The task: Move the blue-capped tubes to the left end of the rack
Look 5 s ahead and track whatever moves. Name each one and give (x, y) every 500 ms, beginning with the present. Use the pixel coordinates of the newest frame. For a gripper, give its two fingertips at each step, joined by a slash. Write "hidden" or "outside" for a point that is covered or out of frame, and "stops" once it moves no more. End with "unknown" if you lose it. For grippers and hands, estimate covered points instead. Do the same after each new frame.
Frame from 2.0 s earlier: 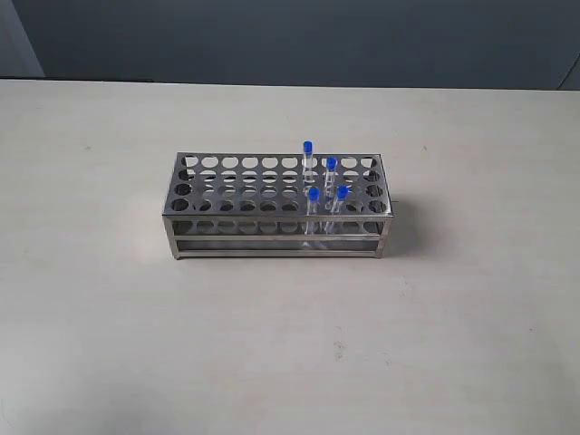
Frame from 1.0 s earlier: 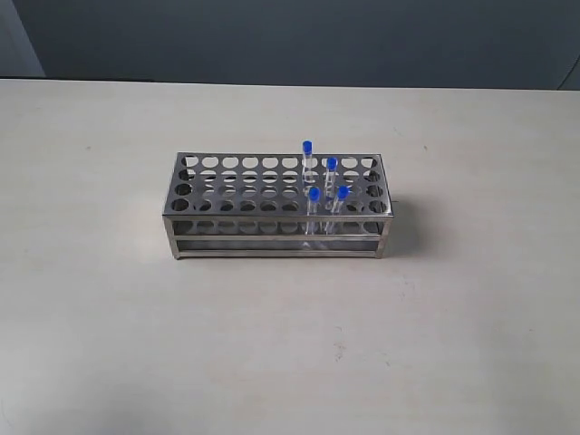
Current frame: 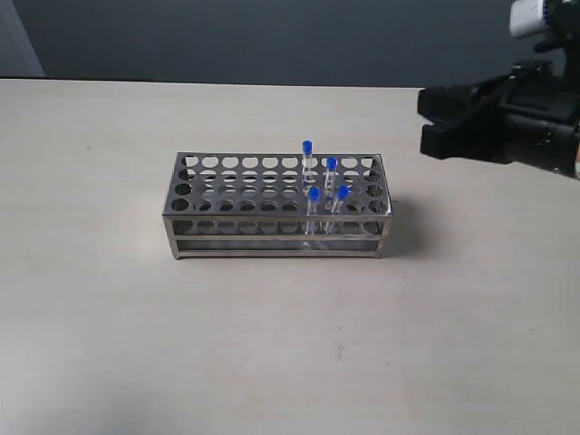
blue-capped clear tube: (336, 210) (336, 210) (336, 210) (336, 210) (333, 209) (264, 132) (202, 87) (181, 146) (187, 154) (188, 162) (188, 167)
robot's right gripper: (418, 96)/(419, 96) (346, 172)/(377, 151) (327, 195)/(354, 177) (327, 188)/(355, 170) (327, 190)/(335, 184) (337, 121)/(346, 114) (182, 66)/(192, 59) (163, 110)/(172, 102) (174, 123)/(183, 115) (166, 154)/(179, 141) (146, 125)/(178, 97)

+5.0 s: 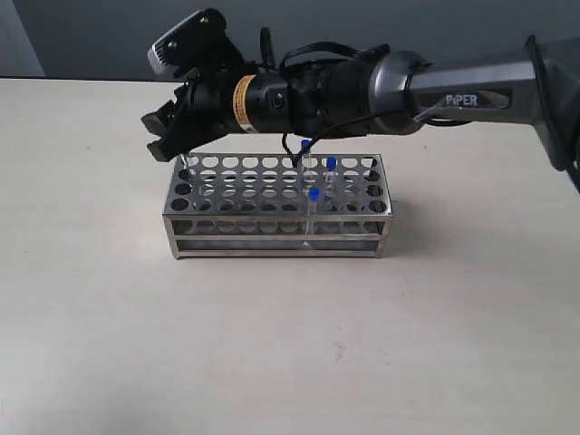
blue-capped clear tube: (330, 182) (330, 182) (330, 182) (330, 182) (330, 182) (330, 180) (333, 170) (291, 79) (198, 125) (175, 143) (182, 149)
robot's right gripper: (146, 125)/(178, 97) (262, 63)/(302, 36) (310, 166)/(349, 140) (306, 102)/(346, 90) (324, 154)/(361, 139) (315, 156)/(350, 144) (325, 161)/(334, 158) (312, 60)/(323, 54) (154, 119)/(164, 111) (154, 126)/(164, 118) (164, 128)/(173, 119)

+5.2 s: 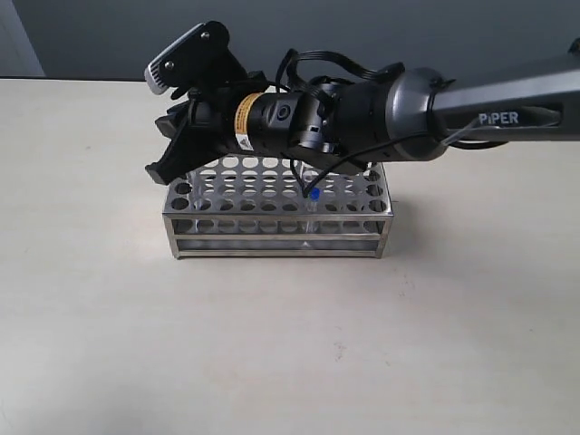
blue-capped clear tube: (186, 152) (189, 174) (190, 181) (190, 181) (190, 181) (190, 181) (190, 181) (190, 181) (190, 181) hidden (190, 181)
blue-capped clear tube: (307, 166) hidden (307, 166) (307, 166) (307, 166) (308, 128) (209, 139) (183, 158) (184, 172) (186, 188) (188, 196)
robot's right gripper: (163, 125)/(172, 117) (164, 153)/(176, 142) (190, 100)/(221, 76) (282, 118)/(313, 102) (289, 148)/(314, 135) (298, 105)/(307, 100) (172, 92)/(183, 84) (149, 124)/(159, 117) (159, 140)/(169, 132) (153, 172)/(170, 158) (179, 110)/(204, 84)

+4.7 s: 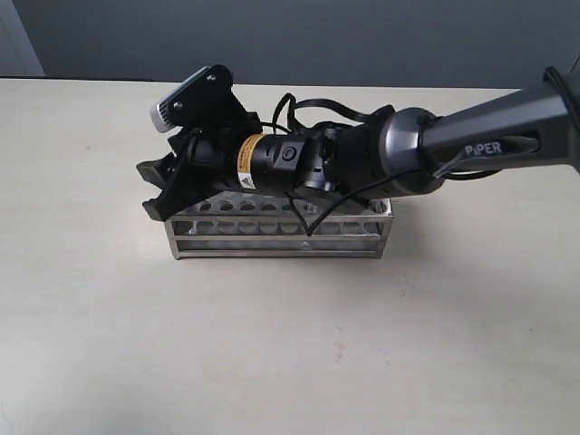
blue-capped clear tube: (312, 212) (312, 212) (312, 212) hidden (314, 201) (286, 151) (216, 149) hidden hidden (186, 209) (186, 210)
robot's right gripper: (142, 171)/(173, 143) (241, 104)/(275, 77) (287, 164)/(321, 141) (289, 197)/(322, 177) (301, 190)/(310, 185) (283, 128)/(293, 121) (176, 118)/(186, 109) (150, 160)/(159, 150) (158, 177)/(166, 168) (150, 174)/(176, 147) (216, 113)/(225, 107)

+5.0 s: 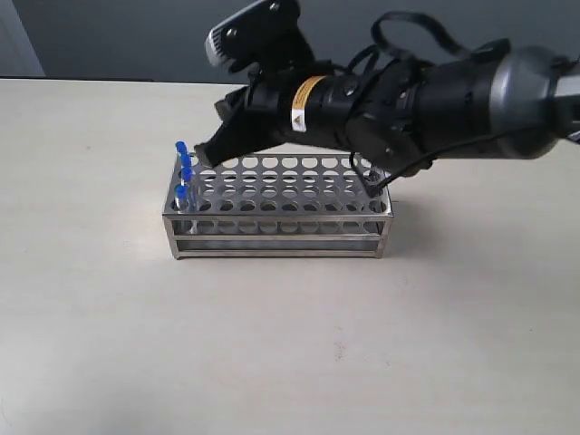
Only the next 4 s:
robot's right gripper: (216, 113)/(225, 107) (220, 123)/(220, 123) (373, 27)/(373, 27) (543, 84)/(543, 84) outside outside outside stops

